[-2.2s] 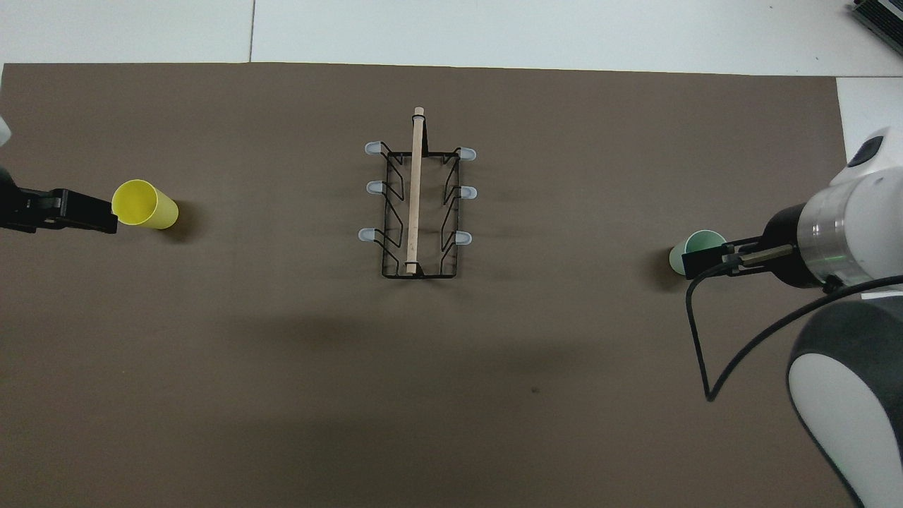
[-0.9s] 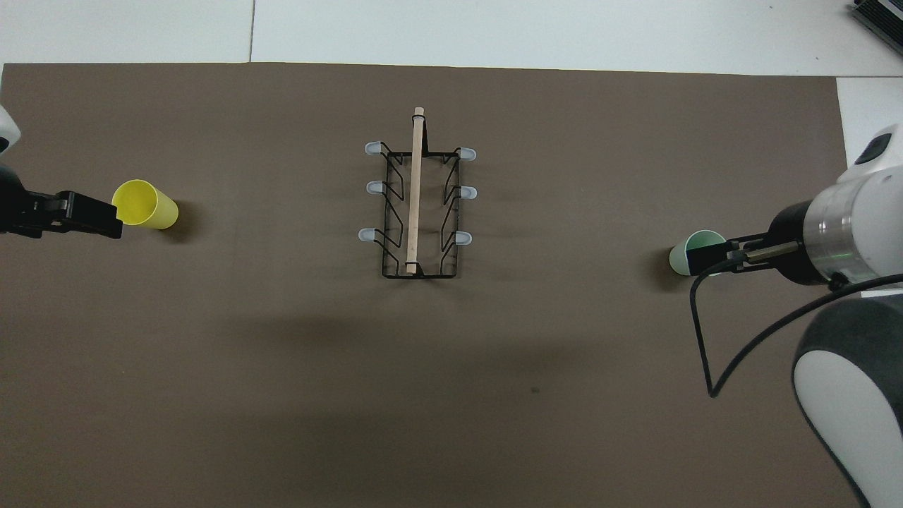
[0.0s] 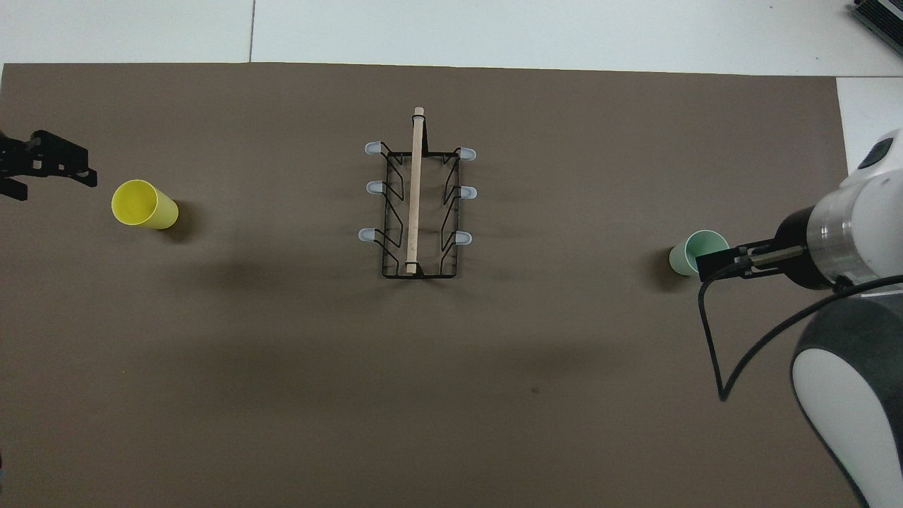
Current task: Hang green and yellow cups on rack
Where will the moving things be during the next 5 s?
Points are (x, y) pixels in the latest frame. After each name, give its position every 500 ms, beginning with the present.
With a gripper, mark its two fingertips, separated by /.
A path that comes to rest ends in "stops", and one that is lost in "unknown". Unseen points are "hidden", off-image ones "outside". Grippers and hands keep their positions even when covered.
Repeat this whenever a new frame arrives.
yellow cup: (144, 205) (144, 205) (144, 205) (144, 205) (144, 205) (144, 205) (144, 205) (149, 200) (155, 189) (148, 161) (159, 164)
robot's left gripper: (89, 179)/(23, 193) (76, 169)/(17, 192) (87, 161)/(42, 197) (95, 158)/(74, 206) (120, 181)/(116, 229) (133, 197)/(144, 242) (142, 192)/(163, 232) (151, 186)/(174, 225) (167, 178)/(184, 206) (153, 145)/(171, 178) (158, 141)/(168, 181)
robot's right gripper: (780, 257)/(707, 269) (827, 269)/(753, 300) (843, 272)/(794, 331) (774, 274)/(758, 342) (711, 247)/(712, 307) (684, 241)/(689, 295) (661, 250)/(664, 300) (667, 241)/(672, 290) (674, 239)/(683, 286) (685, 235)/(696, 282) (689, 229)/(701, 276)

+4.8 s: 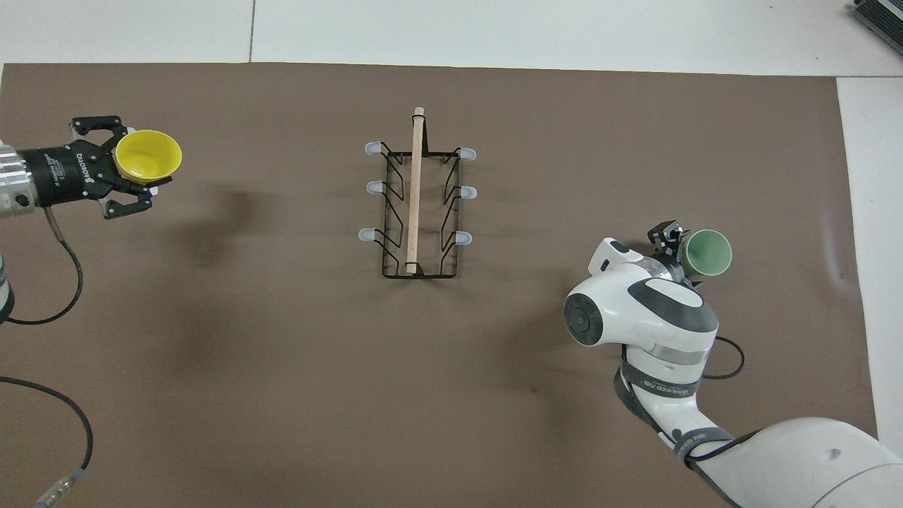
yellow cup: (147, 157) (174, 172) (201, 187) (266, 191) (318, 202) (343, 217) (351, 227) (370, 235) (377, 239) stops
pale green cup: (704, 254) (708, 256) (711, 258) (703, 260) (675, 262) (627, 260) (591, 251) (584, 244) (571, 235) (554, 233) (520, 221)
robot's left gripper: (155, 139)/(169, 177) (154, 141)/(161, 183) (211, 163)/(198, 202) (274, 165)/(252, 201) (316, 169)/(291, 201) (345, 186)/(316, 215) (370, 212)/(340, 238) (380, 208)/(338, 244) (378, 193)/(330, 227) (321, 164)/(265, 191) (225, 155)/(164, 170)
robot's right gripper: (685, 233)/(697, 279) (692, 231)/(704, 277) (694, 238)/(704, 270) (693, 235)/(700, 268) (654, 238)/(649, 272) (610, 241)/(600, 278) (587, 232)/(579, 273) (572, 226)/(566, 268) (557, 212)/(547, 255) (540, 211)/(528, 255) (517, 197)/(499, 239)

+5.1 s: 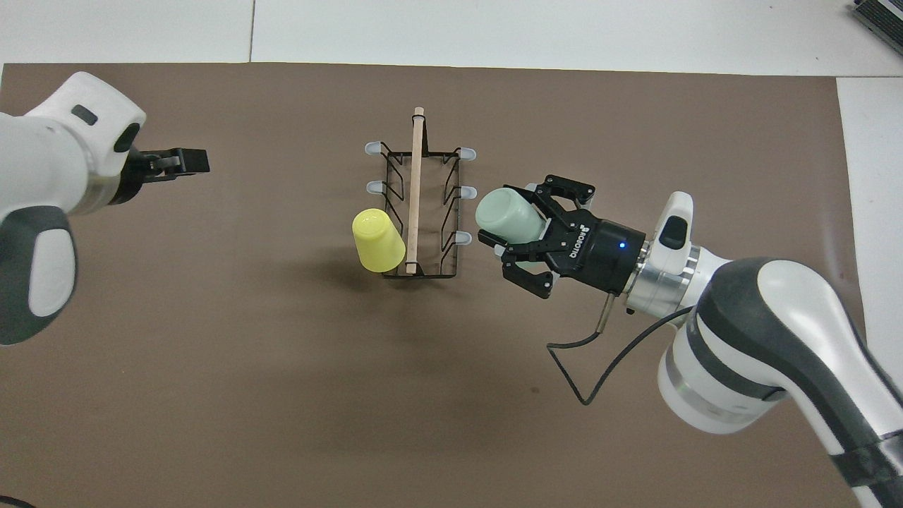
pale green cup: (509, 217) (487, 212) (450, 213) (449, 212) (445, 216) (449, 227) (456, 240) stops
robot's left gripper: (193, 166)/(129, 175) (112, 201)/(39, 198) (84, 234)/(6, 225) stops
robot's right gripper: (497, 193)/(476, 234) (481, 187)/(457, 224) (445, 189)/(420, 224) (447, 188)/(422, 221) (443, 192)/(417, 224) (448, 208)/(423, 241) (454, 216)/(431, 249) (454, 226)/(432, 258) (461, 223)/(431, 268) (472, 203)/(436, 249) (469, 182)/(437, 237)

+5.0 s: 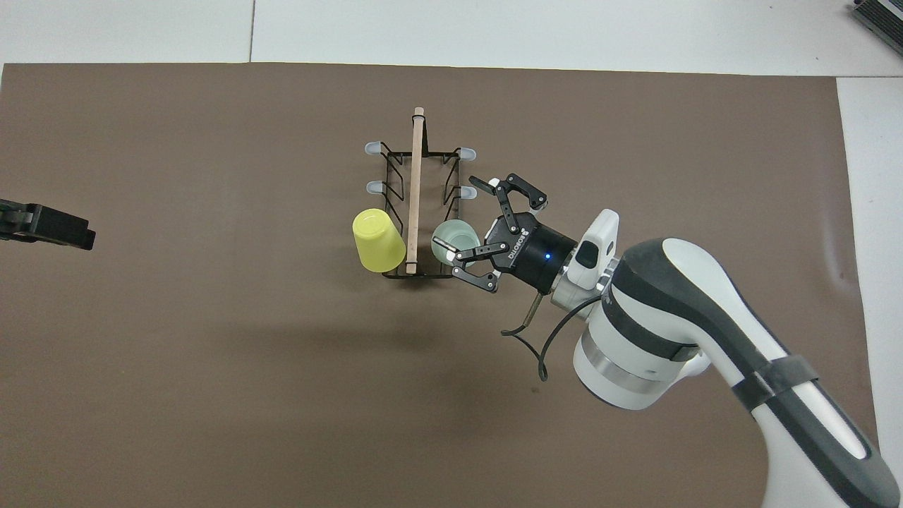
robot's right gripper: (469, 183)/(437, 238) (493, 173)/(471, 237) (547, 208)/(543, 273) (609, 249)/(600, 309) (700, 266)/(668, 317) (751, 273)/(687, 295) (754, 261)/(689, 280) (771, 266)/(704, 274) (761, 281)/(696, 285) (763, 281)/(698, 285) (768, 285)/(701, 288)

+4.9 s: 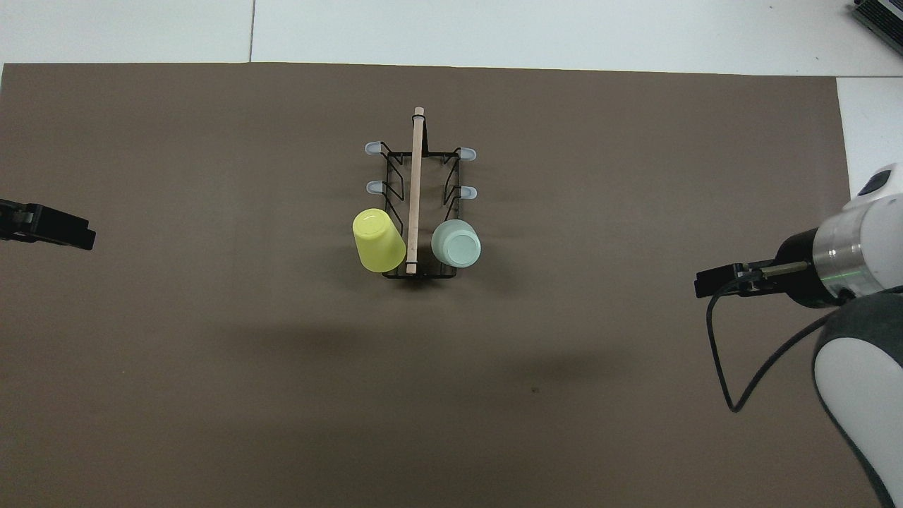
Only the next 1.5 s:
robot's right gripper: (767, 285)/(701, 289) (785, 274)/(716, 279) (786, 264)/(717, 269) (792, 267)/(722, 270)

